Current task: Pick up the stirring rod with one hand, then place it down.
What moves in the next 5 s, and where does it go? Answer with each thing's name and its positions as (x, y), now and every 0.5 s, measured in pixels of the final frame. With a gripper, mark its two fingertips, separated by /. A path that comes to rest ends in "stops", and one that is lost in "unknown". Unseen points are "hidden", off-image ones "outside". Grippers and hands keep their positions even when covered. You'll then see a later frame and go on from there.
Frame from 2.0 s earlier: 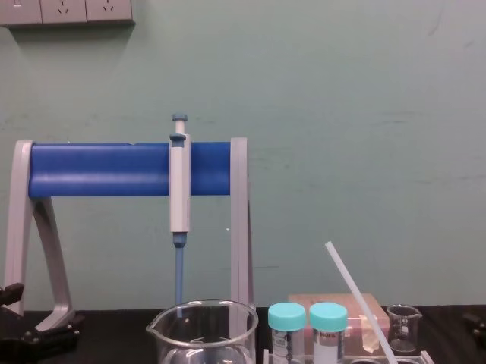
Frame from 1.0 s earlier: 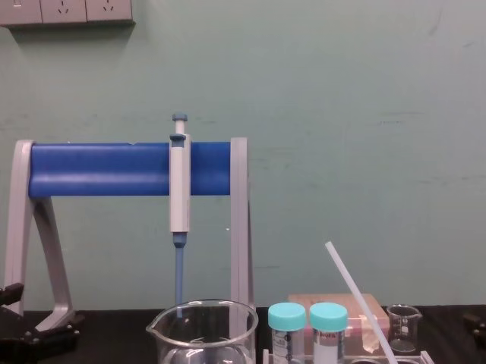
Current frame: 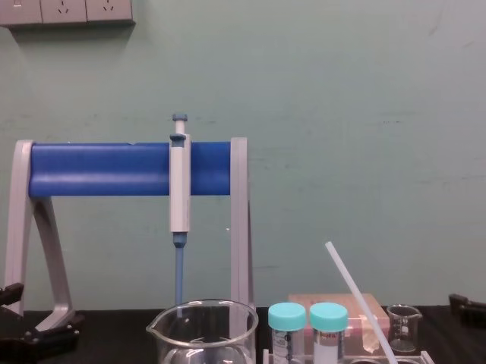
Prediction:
white plastic stirring rod: (379, 337) (379, 337) (379, 337) (379, 337) (379, 337) (379, 337) (380, 337) (386, 336) (390, 335) (393, 319) (405, 278)
right gripper: (452, 304)/(484, 290) (393, 283)/(445, 267) (350, 277)/(400, 259) (323, 278)/(373, 260) (313, 281)/(363, 264) (312, 282)/(359, 264) (318, 279)/(353, 266) (330, 275)/(345, 269) (335, 273)/(344, 269) (342, 249)/(349, 246) (362, 202)/(369, 199)

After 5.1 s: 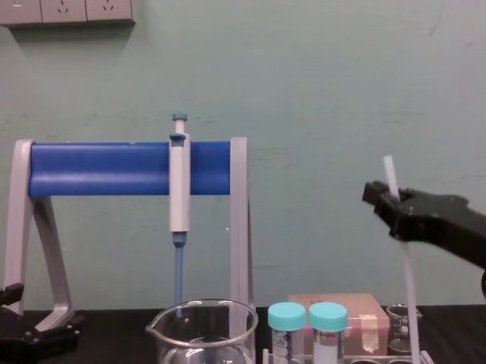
white plastic stirring rod: (409, 269) (435, 179) (452, 178) (452, 180) (449, 181) (446, 184) (445, 188) (442, 193) (436, 200) (429, 207) (420, 221)
right gripper: (366, 193)/(374, 190) (402, 104)/(409, 102) (418, 102)/(425, 100) (418, 104)/(425, 102) (414, 106)/(422, 104) (412, 108)/(419, 107) (410, 112)/(417, 110) (406, 116)/(414, 115) (399, 123)/(407, 121) (392, 129)/(399, 127) (382, 142)/(390, 141)

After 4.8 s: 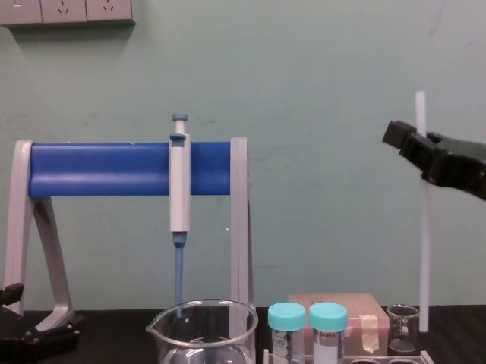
white plastic stirring rod: (425, 212) (413, 236) (401, 261) (392, 284) (392, 303) (393, 316) (393, 321) (395, 325) (393, 324) (388, 329) (383, 334)
right gripper: (387, 133)/(395, 131) (375, 157)/(382, 155) (362, 180)/(370, 178) (352, 203)/(360, 201) (351, 223)/(359, 221) (351, 238)/(358, 235) (350, 243)/(358, 240) (351, 247)/(358, 244) (350, 247)/(358, 244) (341, 249)/(365, 242) (333, 251)/(371, 240)

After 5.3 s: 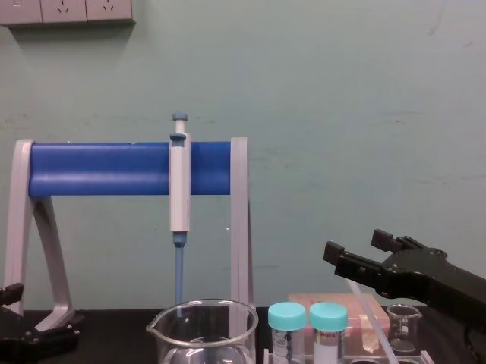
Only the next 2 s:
right gripper: (327, 252)/(375, 238) (379, 267)/(426, 254) (431, 282)/(476, 269) (438, 296)/(484, 282) (436, 297)/(484, 283)

